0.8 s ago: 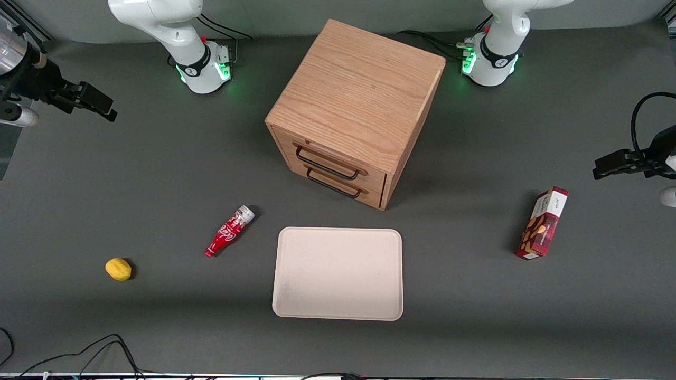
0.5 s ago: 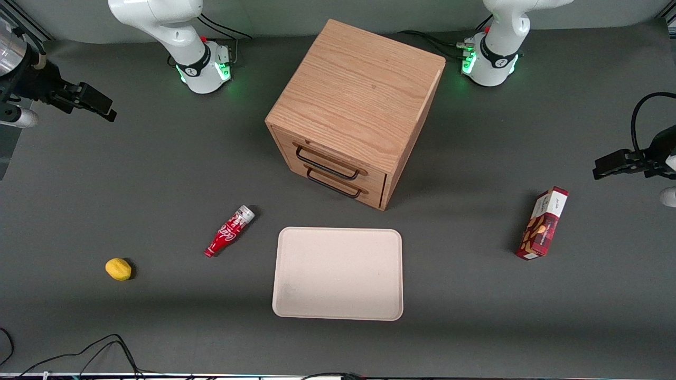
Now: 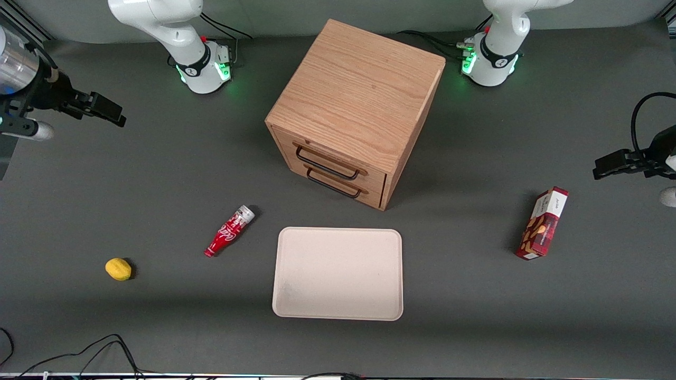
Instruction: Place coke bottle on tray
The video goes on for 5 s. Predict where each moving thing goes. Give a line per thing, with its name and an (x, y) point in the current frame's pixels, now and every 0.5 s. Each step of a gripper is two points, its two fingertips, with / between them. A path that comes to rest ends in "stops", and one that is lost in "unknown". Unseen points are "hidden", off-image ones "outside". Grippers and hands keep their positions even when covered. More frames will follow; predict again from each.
red coke bottle: (230, 230) (230, 230) (230, 230) (230, 230) (230, 230) (219, 226) (195, 217) (201, 213) (258, 230) (290, 254) (296, 260)
gripper: (84, 116)/(123, 123) (143, 157)/(175, 173) (204, 204)/(227, 225) (220, 217)/(239, 237) (227, 220)/(244, 237) (231, 224)/(241, 234) (200, 219)/(215, 229) (188, 196)/(209, 201) (259, 227)/(277, 230) (289, 252)/(304, 254) (287, 257)/(304, 260)

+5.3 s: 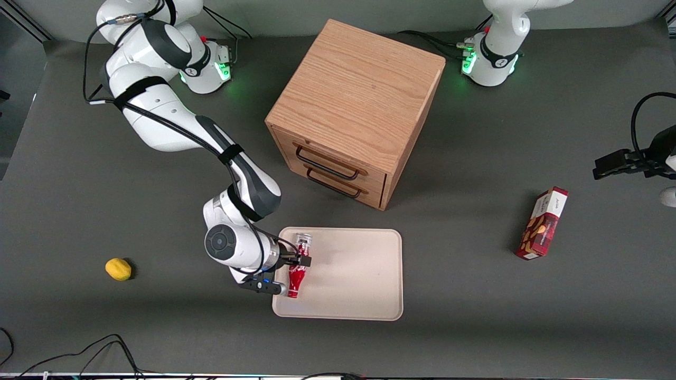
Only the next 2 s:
gripper: (281, 259)/(308, 263) (282, 259)/(308, 263) (265, 269)/(295, 273) (149, 213)/(188, 222) (76, 141)/(114, 151)

